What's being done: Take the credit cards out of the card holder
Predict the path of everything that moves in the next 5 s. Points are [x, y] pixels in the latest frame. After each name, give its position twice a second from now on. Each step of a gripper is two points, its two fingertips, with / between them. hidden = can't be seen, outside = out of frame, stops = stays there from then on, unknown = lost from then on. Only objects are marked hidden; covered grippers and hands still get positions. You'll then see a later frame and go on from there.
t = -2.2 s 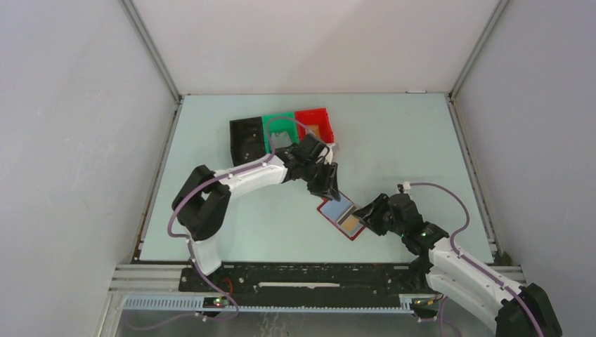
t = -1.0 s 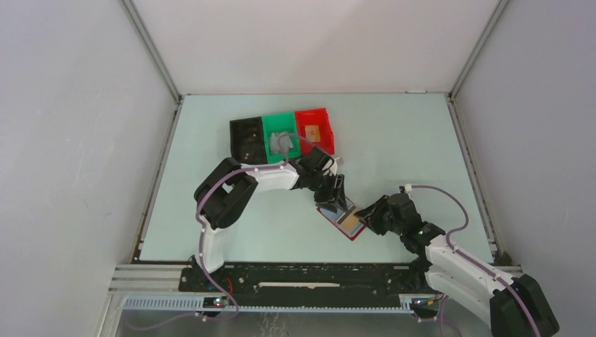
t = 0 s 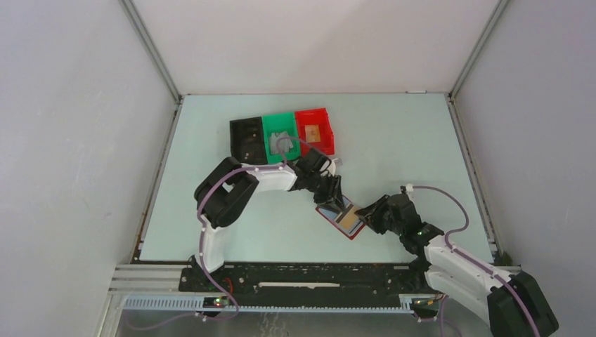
gold card with black stripe: [348, 219] [347, 216] [345, 215] [344, 215] [343, 214] [342, 212] stops
robot's left gripper: [340, 212]/[346, 211] [336, 212]/[340, 211] [336, 209]/[340, 207] [336, 208]/[340, 207] [335, 208]/[340, 207] [335, 208]/[337, 208] [335, 208]/[336, 208] [335, 207]/[336, 207] [335, 207]/[335, 207] stops
robot's right gripper: [357, 213]/[361, 217] [357, 210]/[360, 214] [354, 213]/[357, 216] [351, 210]/[355, 214] [350, 211]/[353, 214] [348, 210]/[351, 213] stops

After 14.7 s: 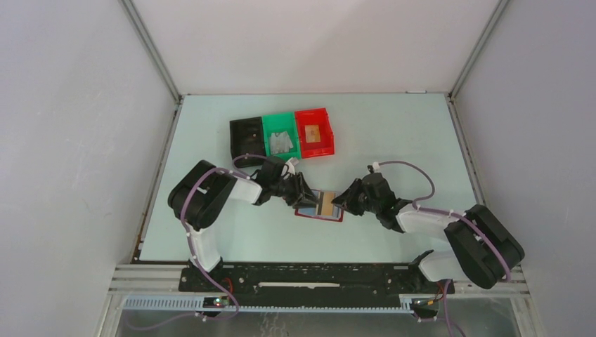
red card holder: [319, 205] [319, 204] [316, 204] [314, 204] [312, 205] [313, 206] [314, 207] [315, 207] [309, 208] [306, 208] [304, 208]
gold card with black stripe: [326, 204] [324, 202] [321, 201] [318, 200] [316, 201] [317, 202] [318, 204] [320, 205] [316, 207] [313, 208] [311, 209]
robot's left gripper: [316, 205]/[320, 202] [316, 204]/[320, 202] [315, 204]/[317, 203] [313, 205]/[313, 205] [311, 208]/[311, 208] [314, 208]/[314, 208] [311, 209]/[313, 209] [303, 205]/[305, 204] [306, 202]/[308, 201] [298, 200]/[302, 198] [294, 205]/[299, 204]
robot's right gripper: [333, 201]/[335, 203] [329, 201]/[332, 203] [327, 199]/[329, 200] [326, 198]/[326, 198] [324, 197]/[324, 198] [329, 206]/[329, 206] [338, 214]/[339, 214] [342, 199]/[344, 200] [329, 221]/[330, 222] [328, 210]/[330, 211] [318, 206]/[319, 207]

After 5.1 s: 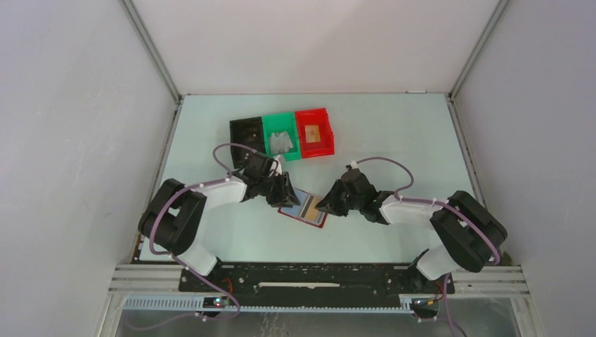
red card holder: [304, 208] [304, 208] [304, 208] [304, 208] [301, 206] [299, 205] [297, 205] [296, 205] [295, 205] [293, 205] [290, 204]
gold card with black stripe: [311, 209] [311, 209] [310, 208] [309, 208] [306, 206] [304, 205] [302, 204] [301, 204] [300, 204] stops
robot's left gripper: [293, 205]/[299, 203] [299, 200]/[305, 198] [302, 202]/[308, 199] [302, 203]/[308, 200] [301, 203]/[302, 202] [298, 202]/[298, 202] [296, 203]/[297, 202] [294, 203]/[295, 203] [293, 202]/[293, 202] [290, 202]/[290, 202] [288, 201]/[288, 201]
robot's right gripper: [317, 207]/[318, 208] [317, 207]/[318, 208] [317, 208]/[319, 209] [315, 207]/[317, 208] [313, 205]/[314, 206] [311, 204]/[312, 204] [309, 202]/[310, 203] stops

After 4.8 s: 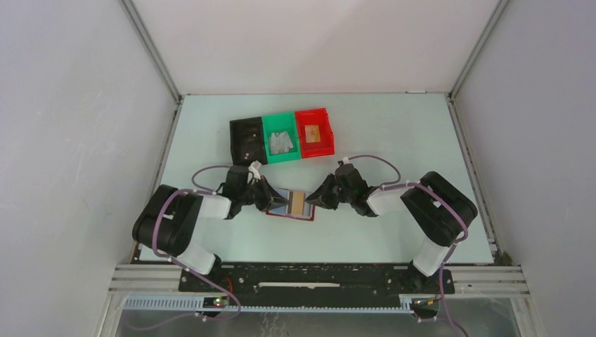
gold card with black stripe: [296, 203] [295, 204] [296, 204] [298, 204] [298, 204] [300, 206] [300, 206] [298, 205] [294, 204] [291, 196] [291, 174]
robot's left gripper: [288, 201]/[288, 201] [287, 203]/[287, 203] [289, 204]/[289, 204] [290, 204]/[290, 204] [291, 204]/[291, 204] [292, 206]/[292, 206] [292, 206]/[292, 206] [291, 203]/[291, 203] [288, 202]/[288, 202] [285, 197]/[285, 197] [287, 163]/[287, 163]
robot's right gripper: [308, 199]/[309, 200] [315, 202]/[320, 206] [310, 202]/[315, 207] [308, 204]/[311, 207] [311, 206]/[311, 206] [320, 209]/[320, 209] [324, 208]/[324, 208] [325, 207]/[325, 207] [325, 207]/[325, 207] [325, 207]/[325, 207] [333, 200]/[341, 208]

